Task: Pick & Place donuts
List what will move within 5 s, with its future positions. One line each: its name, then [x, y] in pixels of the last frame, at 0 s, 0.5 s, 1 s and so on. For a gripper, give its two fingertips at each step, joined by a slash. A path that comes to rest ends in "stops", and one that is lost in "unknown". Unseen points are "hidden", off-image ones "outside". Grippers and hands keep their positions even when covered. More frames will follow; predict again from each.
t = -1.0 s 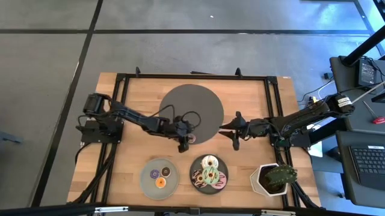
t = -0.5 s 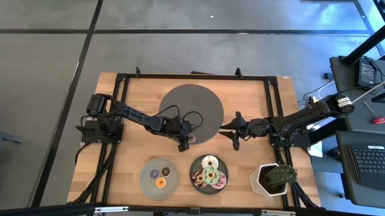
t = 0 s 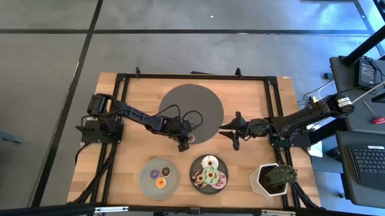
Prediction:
small pink-brown donut: [190, 138] [190, 138] [178, 152] [164, 169] [159, 177] stops
robot's left gripper: [188, 134]/[190, 138] [189, 134]/[189, 136] [187, 135]/[187, 135] [163, 165]/[163, 165] [159, 175]/[159, 175] [159, 173]/[159, 174] [161, 162]/[162, 165] [163, 125]/[164, 130] [169, 127]/[169, 131] [155, 119]/[154, 122] [154, 113]/[153, 116]
robot's right gripper: [219, 133]/[219, 128] [219, 133]/[219, 128] [219, 133]/[220, 129] [219, 134]/[219, 130] [219, 134]/[219, 130] [219, 134]/[219, 130] [219, 134]/[219, 130] [225, 136]/[224, 131] [235, 129]/[235, 125] [240, 129]/[239, 125] [242, 126]/[242, 122]

